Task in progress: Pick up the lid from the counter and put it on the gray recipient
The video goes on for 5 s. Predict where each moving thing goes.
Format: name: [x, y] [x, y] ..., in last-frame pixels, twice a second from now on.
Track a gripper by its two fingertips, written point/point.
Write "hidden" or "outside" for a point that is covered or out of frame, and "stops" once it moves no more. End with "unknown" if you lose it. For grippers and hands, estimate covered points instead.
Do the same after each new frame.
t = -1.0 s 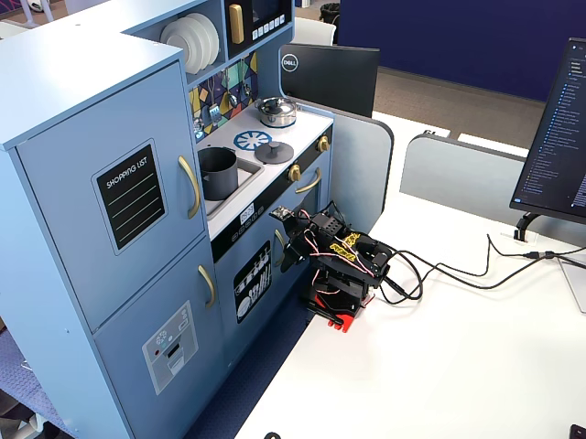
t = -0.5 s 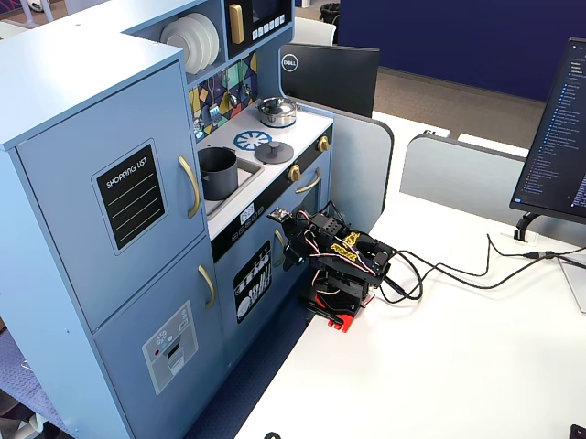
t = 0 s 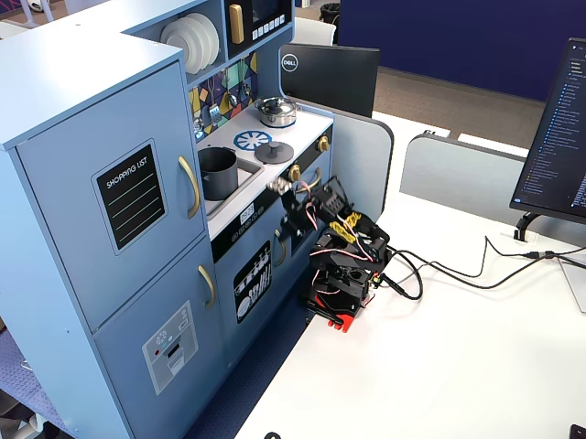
gray pot lid: [274, 152] [274, 152] [274, 152] [274, 152] [274, 152] [273, 150] [269, 140] [264, 131] [246, 124] [221, 147] [213, 152]
black robot gripper: [278, 241]/[283, 241] [278, 179]/[286, 177] [269, 154]/[287, 149] [264, 155]/[287, 149] [264, 151]/[284, 147] [261, 148]/[275, 143] [259, 137]/[271, 133] [258, 127]/[266, 124] [240, 120]/[247, 117] [215, 143]/[220, 138] [207, 148]/[211, 143]

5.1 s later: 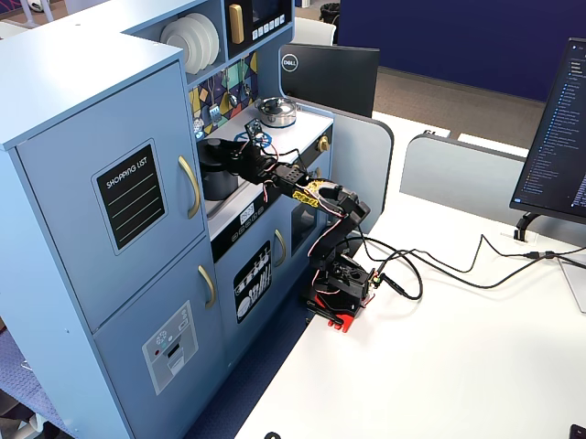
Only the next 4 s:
black robot gripper: [206, 148]/[211, 143] [208, 153]/[213, 148] [207, 158]/[212, 150] [204, 163]/[214, 152] [220, 184]/[235, 175] [256, 224]/[271, 223] [281, 262]/[286, 263] [285, 269]/[287, 270] [284, 269]/[287, 270]

